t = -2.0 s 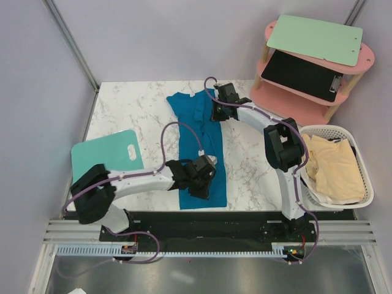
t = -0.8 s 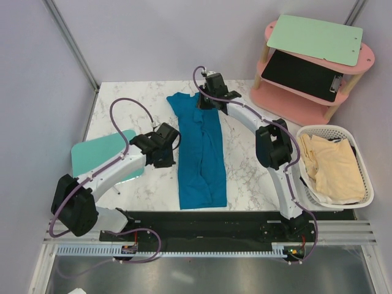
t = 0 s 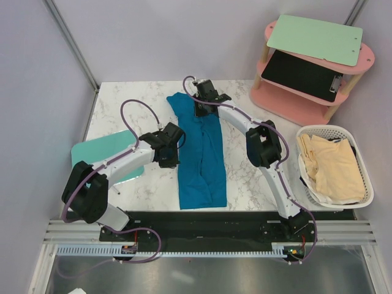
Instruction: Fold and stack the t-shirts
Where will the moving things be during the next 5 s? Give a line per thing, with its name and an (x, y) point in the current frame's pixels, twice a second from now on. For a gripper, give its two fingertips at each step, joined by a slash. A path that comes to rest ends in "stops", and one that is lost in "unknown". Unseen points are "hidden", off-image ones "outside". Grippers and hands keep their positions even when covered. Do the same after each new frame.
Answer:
robot's left gripper: (174, 166)/(174, 166) (174, 170)/(174, 170) (175, 172)/(175, 172) (176, 173)/(176, 173) (176, 172)/(176, 172) (168, 165)/(186, 164) (161, 162)/(180, 158) (160, 163)/(179, 160) (159, 165)/(178, 161) stops
robot's right gripper: (195, 115)/(195, 115) (195, 120)/(195, 120) (192, 120)/(192, 120) (200, 117)/(200, 117) (212, 120)/(212, 120) (196, 115)/(202, 112) (194, 121)/(200, 118) (196, 128)/(201, 125) (196, 123)/(201, 120) (194, 120)/(199, 118) (198, 121)/(198, 121)

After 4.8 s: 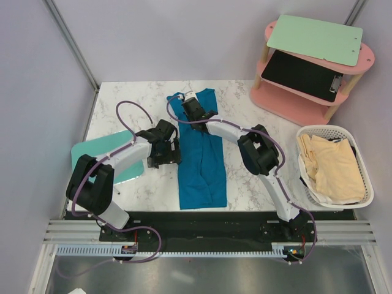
robot's left gripper: (159, 166)/(178, 163) (159, 168)/(177, 165) (161, 168)/(177, 165) (191, 166)/(191, 166) (192, 176)/(192, 176) (190, 184)/(190, 184) (194, 174)/(194, 174) (181, 165)/(181, 165) (184, 164)/(184, 164) (182, 166)/(183, 166) (180, 167)/(180, 167)
robot's right gripper: (197, 122)/(198, 122) (203, 123)/(203, 123) (208, 121)/(212, 120) (204, 102)/(204, 102) (208, 105)/(208, 105) (208, 105)/(208, 105) (199, 107)/(199, 107) (202, 118)/(202, 118) (213, 118)/(213, 118) (214, 120)/(231, 115) (201, 116)/(218, 112)

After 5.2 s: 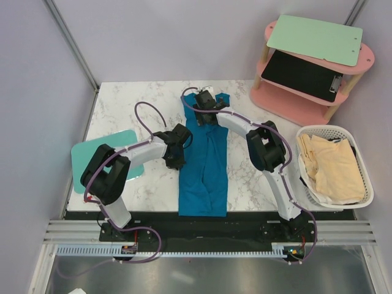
blue t-shirt: (205, 154) (210, 156) (212, 159) (213, 159) (212, 151) (209, 142) (209, 143) (210, 143) (211, 147) (212, 146) (211, 129)
robot's left gripper: (178, 168)/(179, 168) (177, 168)/(179, 168) (177, 168)/(178, 168) (176, 168)/(179, 168) (174, 161)/(179, 161) (174, 157)/(180, 157) (170, 181)/(185, 178) (181, 189)/(190, 187) (189, 195)/(189, 195) (192, 186)/(192, 186) (193, 150)/(193, 150)
robot's right gripper: (205, 121)/(222, 116) (223, 124)/(240, 122) (229, 129)/(248, 127) (232, 134)/(250, 133) (220, 121)/(238, 119) (217, 120)/(234, 117) (223, 145)/(241, 145) (222, 184)/(233, 187) (224, 201)/(224, 201) (226, 195)/(226, 195) (223, 154)/(223, 154)

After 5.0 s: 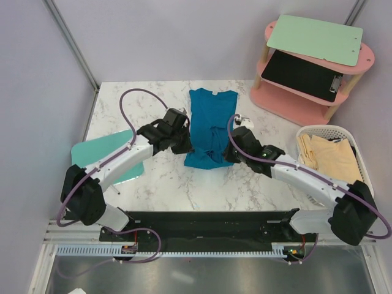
robot's left gripper: (193, 150)/(193, 150) (194, 133)/(194, 133) (183, 130)/(201, 127) (177, 151)/(192, 148) (187, 157)/(189, 156) (186, 171)/(186, 171) (189, 143)/(189, 143) (189, 115)/(189, 115) (190, 101)/(190, 101) (181, 110)/(196, 105) (227, 125)/(227, 125)
robot's right gripper: (223, 154)/(223, 154) (230, 137)/(230, 137) (221, 130)/(239, 131) (228, 151)/(245, 154) (225, 158)/(230, 159) (227, 169)/(227, 169) (227, 148)/(227, 148) (228, 119)/(228, 119) (227, 103)/(227, 103) (223, 107)/(240, 110) (240, 102)/(260, 106)

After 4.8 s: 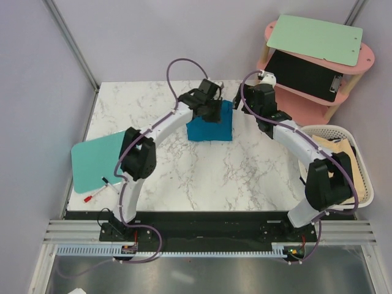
blue t-shirt: (209, 121) (209, 121) (209, 121) (209, 121) (199, 117) (171, 112) (152, 110) (133, 106) (124, 105) stops
robot's left gripper: (219, 122)/(219, 122) (226, 130)/(226, 130) (226, 124)/(226, 124) (235, 132)/(235, 132) (221, 123)/(221, 123) (187, 118)/(187, 118) (169, 117)/(169, 117) (138, 117)/(138, 117) (141, 109)/(141, 109) (151, 110)/(151, 110) (130, 101)/(130, 101)
robot's right gripper: (235, 100)/(254, 104) (244, 109)/(265, 113) (245, 115)/(265, 119) (245, 118)/(265, 122) (245, 126)/(265, 130) (244, 131)/(263, 134) (243, 132)/(262, 135) (243, 135)/(262, 138) stops

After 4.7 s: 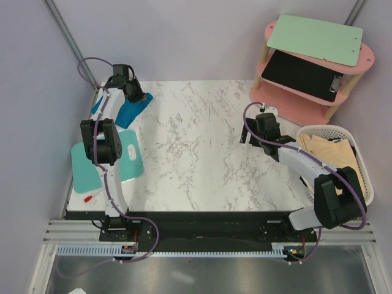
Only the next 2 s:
blue t-shirt: (123, 106) (125, 106) (127, 105) (134, 107) (134, 110)
robot's left gripper: (145, 99)/(145, 99) (114, 109)/(114, 109) (121, 120)/(121, 120) (141, 120)/(141, 120) (130, 115)/(147, 106)

